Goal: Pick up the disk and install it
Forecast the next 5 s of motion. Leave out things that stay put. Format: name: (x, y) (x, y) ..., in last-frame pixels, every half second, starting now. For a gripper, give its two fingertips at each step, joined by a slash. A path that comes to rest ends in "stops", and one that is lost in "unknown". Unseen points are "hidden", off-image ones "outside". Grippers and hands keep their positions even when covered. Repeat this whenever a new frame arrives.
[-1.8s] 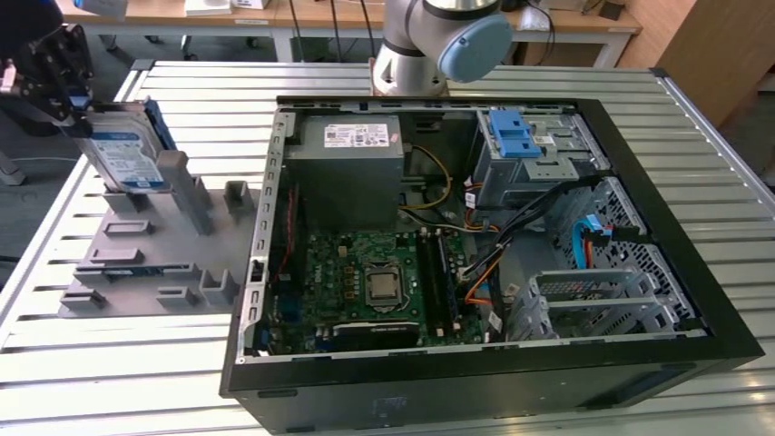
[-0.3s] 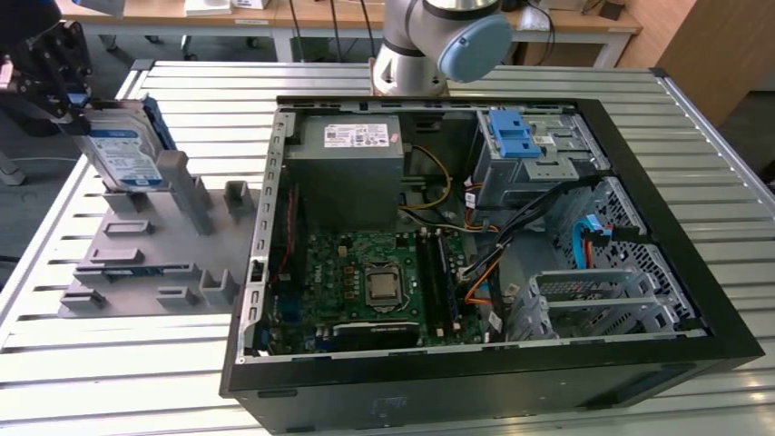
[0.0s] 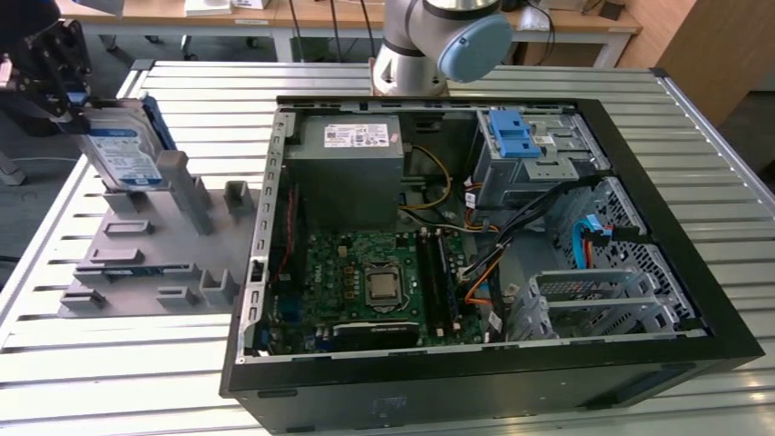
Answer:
hard disk in blue caddy: (127, 145) (125, 141) (124, 138) (122, 136) (122, 133) (121, 131) (120, 129) (120, 127) (119, 124) stops
robot gripper: (79, 130)/(85, 115) (76, 126)/(82, 112) (73, 123)/(79, 108) (70, 120)/(76, 105) (69, 118)/(75, 103) (67, 115)/(73, 101) (65, 113)/(71, 99) (64, 111)/(70, 96) (62, 109)/(68, 94) stops

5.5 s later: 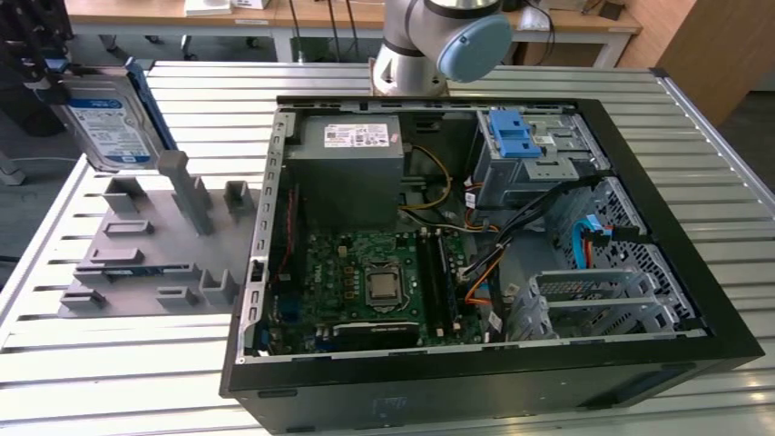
hard disk in blue caddy: (116, 117) (115, 115) (114, 113) (113, 111) (112, 109) (112, 107) (111, 105) (110, 104) (109, 102) stops
robot gripper: (57, 102)/(63, 87) (55, 99)/(61, 85) (53, 97)/(59, 82) (52, 94)/(58, 80) (50, 92)/(56, 77) (49, 90)/(55, 75) (47, 87)/(53, 73) (45, 85)/(52, 70) (44, 82)/(50, 68) (42, 80)/(48, 65) (41, 77)/(47, 62)

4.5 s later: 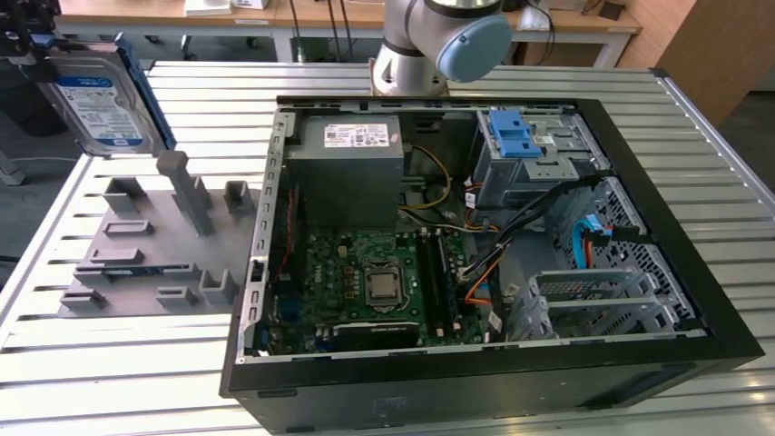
hard disk in blue caddy: (108, 99) (107, 97) (106, 94) (104, 90) (103, 88) (101, 86) (100, 84) (99, 82) (97, 78) (95, 75) (94, 73)
robot gripper: (42, 80)/(48, 65) (41, 77)/(47, 62) (39, 73)/(45, 59) (36, 69)/(42, 55) (34, 66)/(40, 51) (32, 63)/(38, 48) (31, 61)/(37, 46) (29, 59)/(35, 44) (27, 55)/(33, 41) (25, 52)/(31, 38) (22, 49)/(28, 35)

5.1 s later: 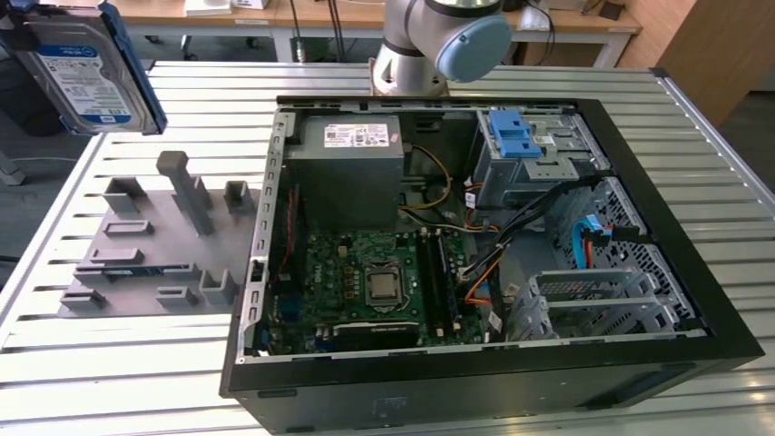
hard disk in blue caddy: (93, 73) (92, 70) (90, 68) (89, 65) (87, 63) (86, 61) (85, 58) (83, 56) (82, 53) stops
robot gripper: (22, 48)/(28, 34) (20, 45)/(26, 31) (18, 42)/(24, 28) (16, 39)/(22, 25) (13, 36)/(19, 22) (11, 34)/(17, 20) (10, 31)/(16, 17) (8, 28)/(14, 14) (7, 25)/(13, 11) (6, 22)/(12, 8) (5, 19)/(11, 5)

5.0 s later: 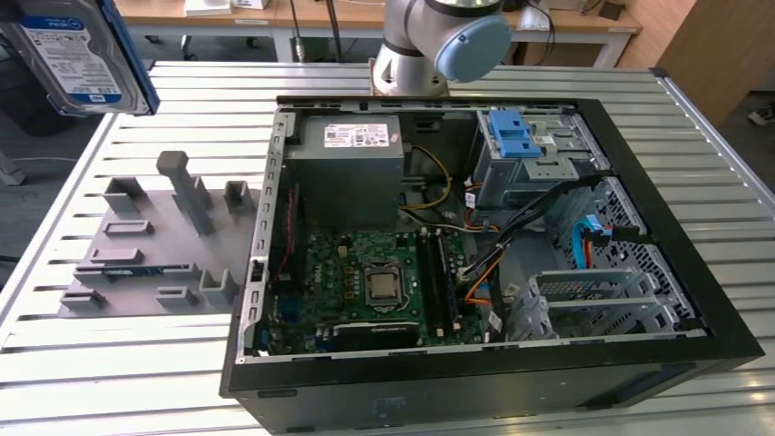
hard disk in blue caddy: (80, 48) (78, 46) (76, 42) (75, 38) (73, 34) (72, 30) (70, 26) (68, 23) (67, 20) stops

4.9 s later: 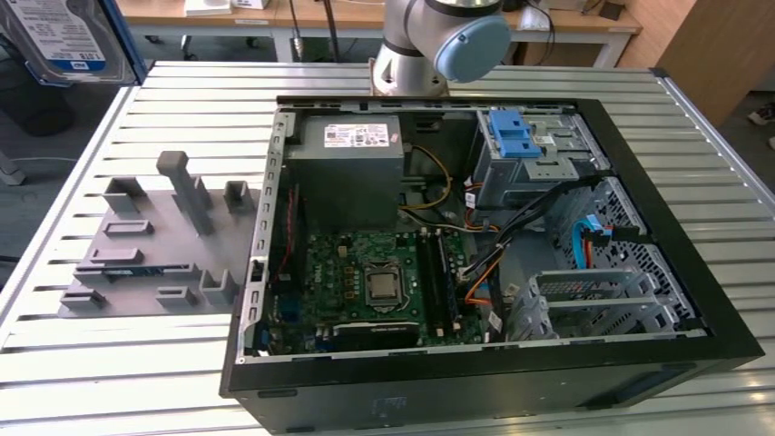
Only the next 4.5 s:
hard disk in blue caddy: (64, 15) (66, 15) (67, 15) (69, 15) (71, 15) (73, 15) (76, 15) (79, 15) stops

